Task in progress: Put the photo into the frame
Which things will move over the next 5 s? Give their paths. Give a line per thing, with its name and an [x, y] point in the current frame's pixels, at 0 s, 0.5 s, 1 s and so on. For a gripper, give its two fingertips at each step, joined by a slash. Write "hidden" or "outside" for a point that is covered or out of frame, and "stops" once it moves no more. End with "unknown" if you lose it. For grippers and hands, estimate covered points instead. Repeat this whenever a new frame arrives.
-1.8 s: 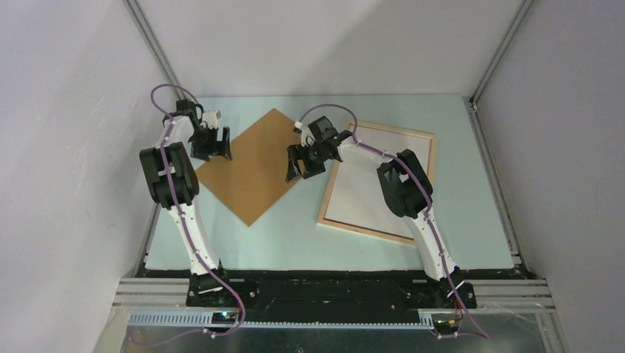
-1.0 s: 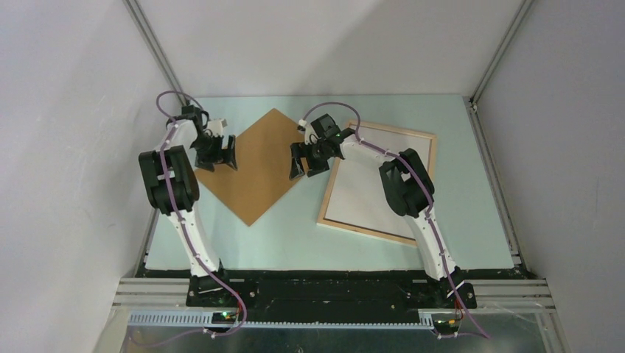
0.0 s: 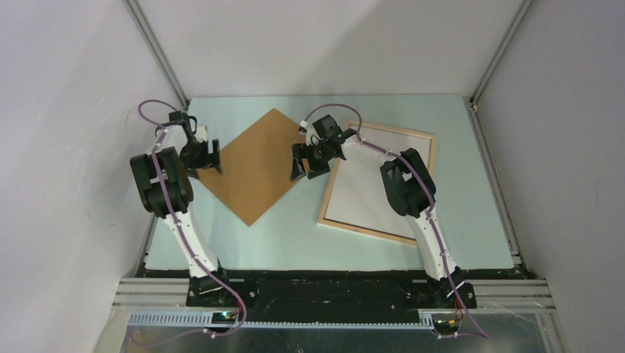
robot's left gripper: [200, 178]/[222, 173] [210, 187]/[233, 189] [219, 200]/[240, 207] [225, 209]/[246, 217] [191, 197]/[219, 199] [164, 208]/[194, 203] [167, 207]/[196, 202] [172, 207]/[200, 202] [184, 202]/[210, 199] [184, 178]/[209, 172] [188, 178]/[210, 171]
robot's right gripper: [292, 181]/[308, 178] [291, 183]/[307, 180] [293, 184]/[310, 182] [297, 184]/[314, 179] [267, 197]/[278, 178] [244, 225]/[249, 202] [248, 227]/[252, 211] [258, 224]/[260, 219] [283, 225]/[283, 225] [287, 215]/[292, 206] [282, 207]/[290, 193]

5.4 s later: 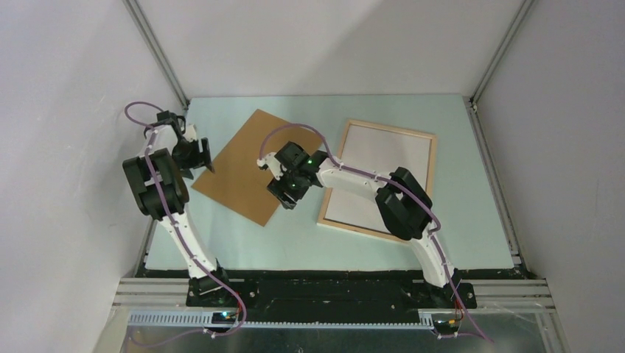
brown backing board: [260, 165] [260, 165] [260, 165] [260, 165] [266, 167] [280, 172] [287, 174] [288, 174] [291, 176] stops
wooden frame with white insert: [382, 180] [382, 180] [382, 180] [382, 180] [382, 180] [382, 180] [385, 180] [398, 180] stops
robot's left gripper: [194, 177]/[214, 172] [198, 180]/[218, 173] [208, 184]/[229, 180] [213, 190]/[234, 187] [204, 180]/[227, 177] [202, 178]/[226, 175] [224, 183]/[245, 179] [233, 182]/[254, 177] [246, 195]/[265, 191] [246, 188]/[266, 183] [246, 175]/[267, 170]
robot's right gripper: [286, 207]/[295, 194] [286, 210]/[295, 196] [281, 201]/[291, 188] [262, 209]/[270, 195] [268, 210]/[274, 198] [294, 215]/[300, 203] [311, 202]/[324, 191] [326, 197]/[341, 190] [325, 180]/[340, 178] stops

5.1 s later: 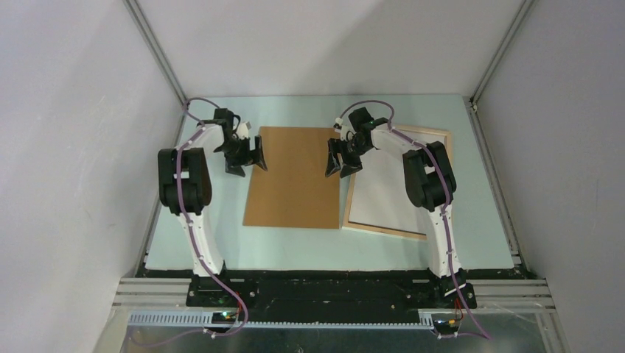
brown backing board: [295, 176] [295, 176] [297, 176] [297, 169] [299, 165] [300, 166] [297, 166] [292, 166] [280, 166] [264, 167] [265, 169]
robot's left gripper: [246, 175]/[267, 170] [254, 176]/[274, 172] [255, 177]/[273, 174] [259, 155]/[275, 156] [267, 141]/[281, 146] [290, 163]/[300, 165] [277, 161]/[286, 162] [278, 162]/[278, 162] [265, 162]/[265, 162] [251, 160]/[252, 160] [254, 161]/[265, 163]
robot's right gripper: [326, 176]/[340, 177] [326, 176]/[339, 177] [328, 177]/[340, 178] [328, 177]/[340, 179] [326, 180]/[337, 181] [320, 185]/[326, 188] [320, 183]/[328, 185] [315, 173]/[324, 174] [309, 159]/[319, 162] [297, 148]/[306, 153] [293, 141]/[302, 147]

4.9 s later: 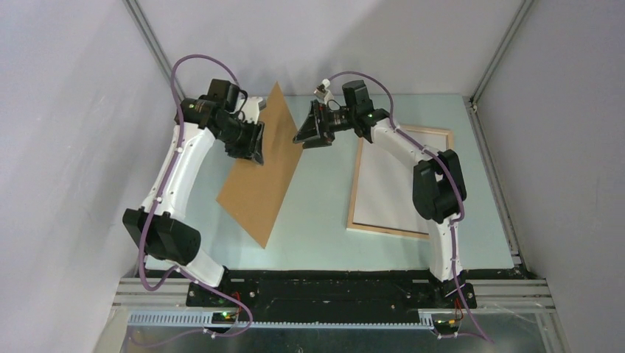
brown backing board: [264, 169] [272, 170] [286, 169] [289, 172] [290, 176] [294, 180] [299, 183] [313, 169] [357, 163] [405, 162] [432, 172]
robot's left gripper: [254, 161]/[263, 163] [264, 161]/[282, 167] [277, 166]/[295, 176] [273, 163]/[291, 173] [271, 163]/[288, 172] [251, 157]/[271, 162] [242, 166]/[262, 167] [248, 161]/[268, 163] [258, 155]/[277, 157] [293, 154]/[314, 160] [328, 154]/[347, 160]
robot's right gripper: [293, 142]/[302, 147] [291, 139]/[301, 145] [291, 131]/[300, 138] [296, 137]/[308, 143] [299, 141]/[311, 147] [305, 151]/[313, 155] [321, 159]/[321, 159] [339, 152]/[339, 152] [386, 127]/[386, 127] [442, 141]/[442, 141] [471, 168]/[471, 168]

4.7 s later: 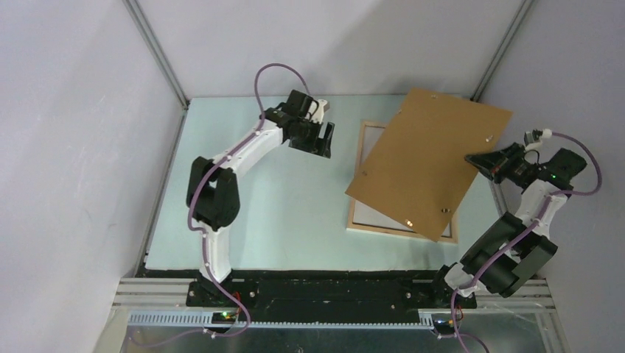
brown backing board: [429, 162] [436, 182] [436, 187] [436, 187] [433, 186] [417, 186] [391, 179] [363, 166] [357, 160] [359, 161] [359, 165]
wooden frame with white insert: [404, 180] [404, 180] [404, 180] [404, 180] [398, 187] [374, 182] [352, 177] [345, 179] stops
robot's left gripper: [310, 150]/[330, 156] [344, 162]/[361, 166] [350, 173]/[360, 175] [353, 177]/[360, 178] [353, 177]/[353, 177] [327, 179]/[327, 179] [306, 181]/[306, 181] [297, 183]/[298, 183] [288, 187]/[298, 185] stops
robot's right gripper: [465, 156]/[465, 156] [474, 175]/[474, 175] [475, 181]/[475, 181] [474, 180]/[474, 180] [471, 180]/[471, 180] [456, 174]/[456, 174] [424, 160]/[424, 160] [396, 147]/[396, 147] [389, 140]/[389, 140] [390, 144]/[390, 144] [390, 146]/[390, 146]

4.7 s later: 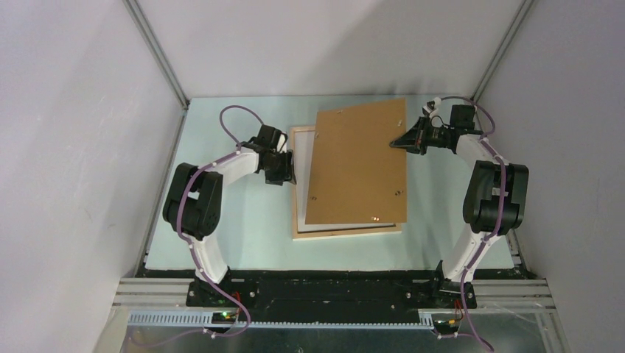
brown backing board: [359, 164] [359, 167] [358, 169] [355, 170] [350, 165] [346, 165] [341, 168] stops
robot's left gripper: [283, 183]/[295, 182] [285, 186]/[296, 185] [285, 186]/[295, 185] [279, 184]/[293, 185] [267, 172]/[290, 174] [263, 163]/[287, 165] stops
robot's right gripper: [390, 145]/[390, 145] [390, 147]/[390, 147] [388, 149]/[388, 149] [383, 149]/[383, 149] [379, 144]/[379, 144] [373, 142]/[373, 142] [367, 146]/[367, 146] stops

